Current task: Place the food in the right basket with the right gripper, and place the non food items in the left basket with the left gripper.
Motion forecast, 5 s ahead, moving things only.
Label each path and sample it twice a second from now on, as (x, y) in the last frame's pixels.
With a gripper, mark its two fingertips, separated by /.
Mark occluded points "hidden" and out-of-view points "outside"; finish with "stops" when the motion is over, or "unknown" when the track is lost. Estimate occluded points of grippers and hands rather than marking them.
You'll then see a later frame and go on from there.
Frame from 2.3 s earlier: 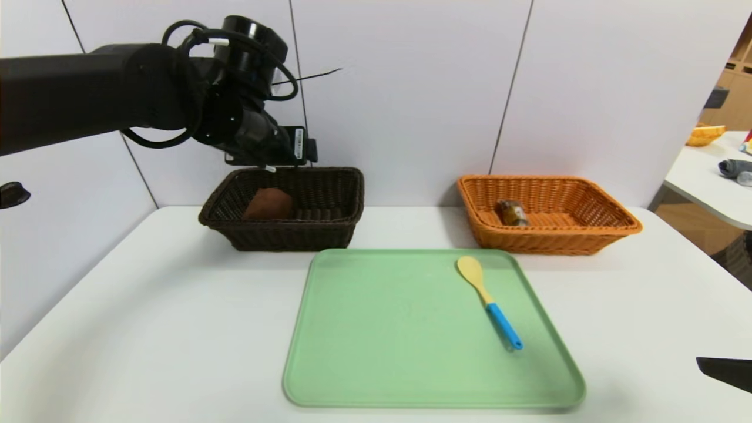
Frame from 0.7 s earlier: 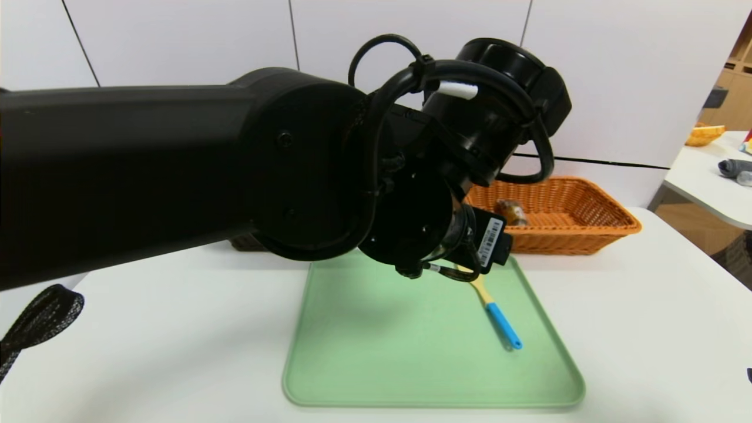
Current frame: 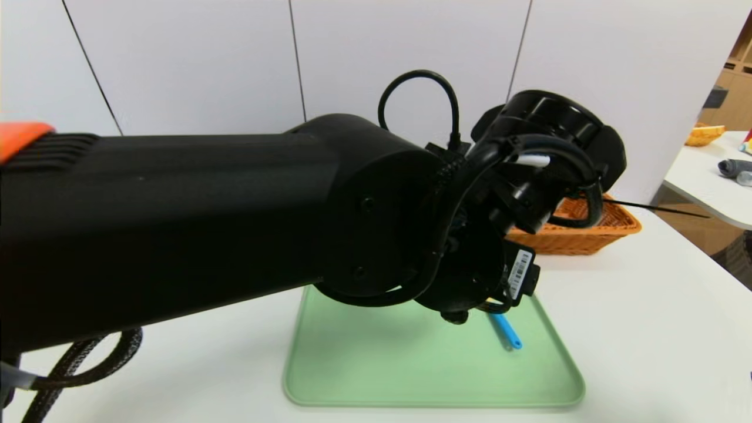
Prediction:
robot's left gripper: (443, 233)/(526, 264) (442, 258)/(511, 285) (450, 271)/(516, 297) (454, 285)/(516, 313) (458, 292)/(520, 320) (467, 289)/(532, 319) (462, 296)/(523, 325) (445, 285)/(503, 310) (452, 284)/(509, 310) (461, 289)/(499, 306) (479, 294)/(482, 296)

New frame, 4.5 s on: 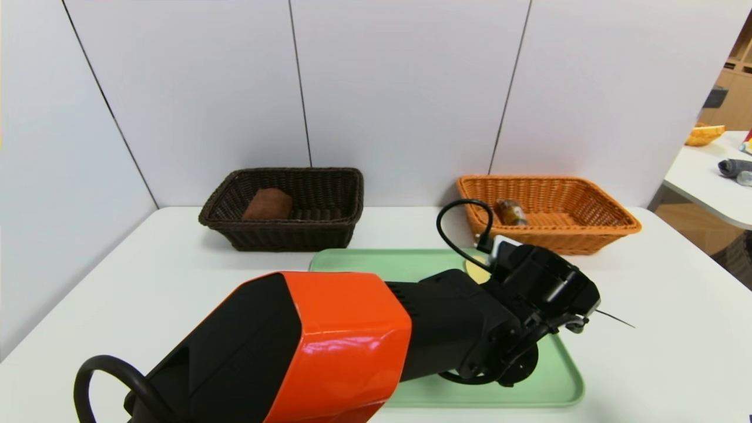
wooden spoon with blue handle: (491, 300) (492, 295) (486, 277) hidden hidden (388, 155) (314, 144) (292, 168) (303, 197) (315, 220) (315, 220)
robot's left gripper: (460, 288)/(500, 306) (479, 295)/(482, 297) (478, 278)/(481, 280) (458, 279)/(462, 280) (430, 243)/(434, 243) (407, 175)/(411, 175) (323, 133)/(327, 132) (290, 159)/(293, 158) (287, 171)/(297, 169) (274, 175)/(309, 167) (243, 170)/(296, 158)
robot's right gripper: outside outside outside (745, 386)/outside (749, 372)/outside (744, 360)/outside (743, 334)/outside (731, 319)/outside (726, 323)/outside stops

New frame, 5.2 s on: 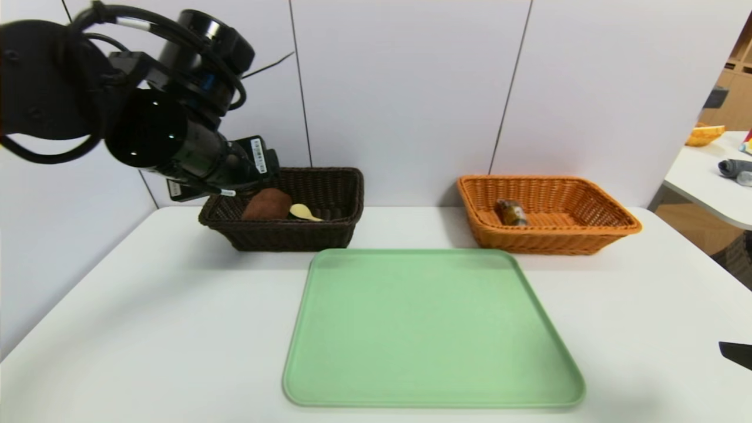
robot's left gripper: (218, 178)/(279, 163) (94, 178)/(175, 147) outside/(44, 217) outside outside outside outside outside outside outside outside
robot's right gripper: (735, 335)/outside (748, 338)/outside outside outside outside outside outside outside outside outside outside

